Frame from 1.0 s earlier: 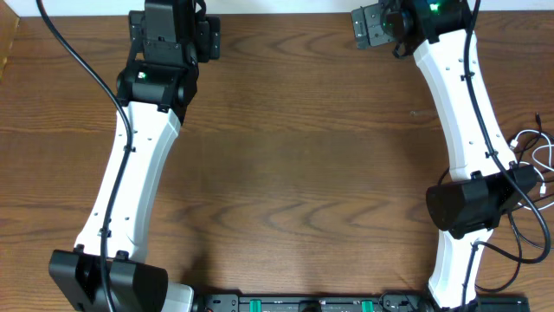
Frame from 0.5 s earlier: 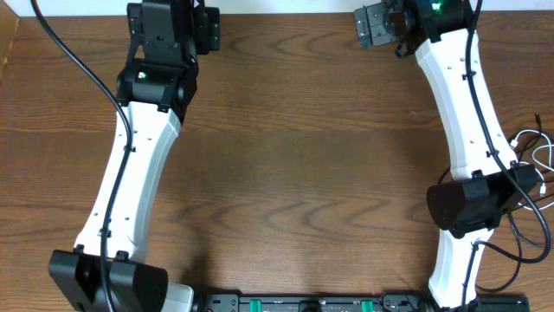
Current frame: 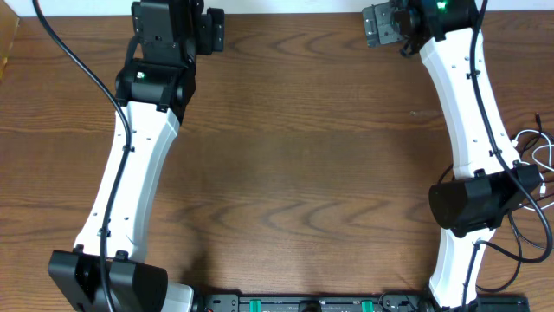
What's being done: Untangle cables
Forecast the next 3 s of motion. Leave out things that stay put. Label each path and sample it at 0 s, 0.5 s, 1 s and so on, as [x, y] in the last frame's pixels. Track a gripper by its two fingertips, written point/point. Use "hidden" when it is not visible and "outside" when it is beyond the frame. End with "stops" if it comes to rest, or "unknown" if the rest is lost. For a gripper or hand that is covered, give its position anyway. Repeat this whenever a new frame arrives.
robot's left gripper: [157, 8]/[209, 13] [157, 8]/[209, 13] [157, 8]/[209, 14] [158, 15]/[210, 21] [160, 28]/[210, 34] [158, 51]/[206, 59] [158, 52]/[206, 59]
robot's right gripper: [377, 26]/[427, 14] [380, 26]/[430, 13] [376, 28]/[425, 15] [383, 23]/[438, 9] [379, 69]/[434, 56] [390, 131]/[444, 121] [392, 168]/[442, 157]

